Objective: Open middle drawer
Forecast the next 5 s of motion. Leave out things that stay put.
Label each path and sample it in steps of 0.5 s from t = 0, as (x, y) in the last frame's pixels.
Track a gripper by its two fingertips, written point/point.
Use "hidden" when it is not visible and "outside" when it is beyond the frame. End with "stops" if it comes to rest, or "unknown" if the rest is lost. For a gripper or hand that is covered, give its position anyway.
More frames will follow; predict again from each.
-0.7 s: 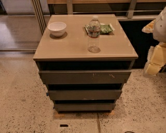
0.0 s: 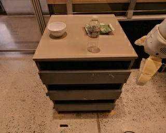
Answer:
robot gripper: (140, 84)/(135, 43) (135, 87)/(130, 50) (129, 95)/(125, 60) (122, 106)/(117, 72) (113, 112)/(109, 82) (113, 114)/(108, 83) (112, 115)/(107, 85) (109, 116)/(105, 88) (107, 115)/(103, 88) (105, 114)/(102, 87) (103, 112)/(101, 87)

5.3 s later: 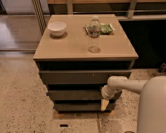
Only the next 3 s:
dark gray drawer: (85, 94) (85, 94) (85, 94) (85, 94) (85, 95) (85, 96) (85, 97)
robot gripper: (102, 110)/(100, 87) (102, 111)/(100, 87) (102, 111)/(99, 88) (103, 113)/(100, 89) (104, 115)/(100, 90) (105, 118)/(100, 93) (107, 120)/(101, 95)

